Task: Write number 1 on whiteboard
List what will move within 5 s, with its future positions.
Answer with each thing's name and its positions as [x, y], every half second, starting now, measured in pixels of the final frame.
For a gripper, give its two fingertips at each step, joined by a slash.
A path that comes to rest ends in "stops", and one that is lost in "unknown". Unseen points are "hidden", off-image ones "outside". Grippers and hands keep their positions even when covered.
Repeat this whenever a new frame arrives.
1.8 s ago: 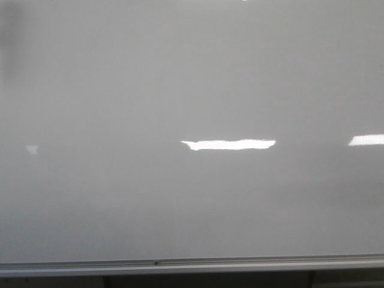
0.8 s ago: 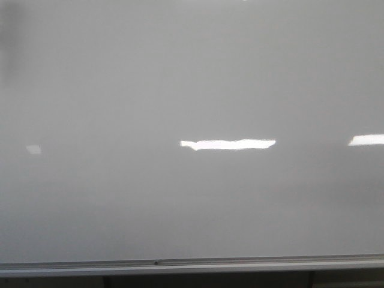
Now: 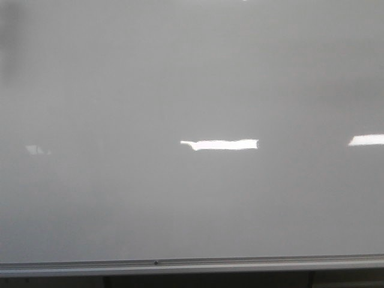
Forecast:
robot's left gripper: outside outside outside outside outside outside outside outside outside outside [47, 24]/[43, 26]

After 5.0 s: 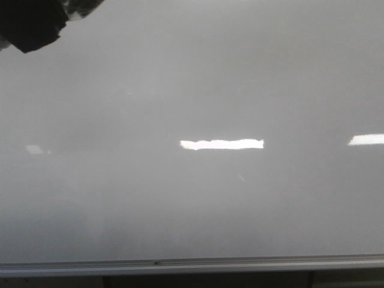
black whiteboard marker wrapped in tape: [37, 17] [51, 21] [53, 19] [164, 22] [255, 24] hidden hidden hidden [383, 14] [382, 20] [380, 41]
robot's left gripper: [47, 24]/[44, 26] [60, 32]/[56, 35] [62, 30]/[59, 33] [69, 20]/[59, 32] outside outside stops

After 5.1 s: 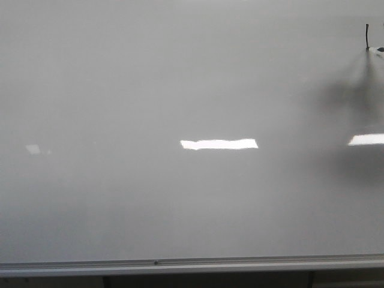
black whiteboard marker wrapped in tape: [380, 51] hidden hidden hidden hidden hidden hidden [154, 4] [7, 1] hidden hidden

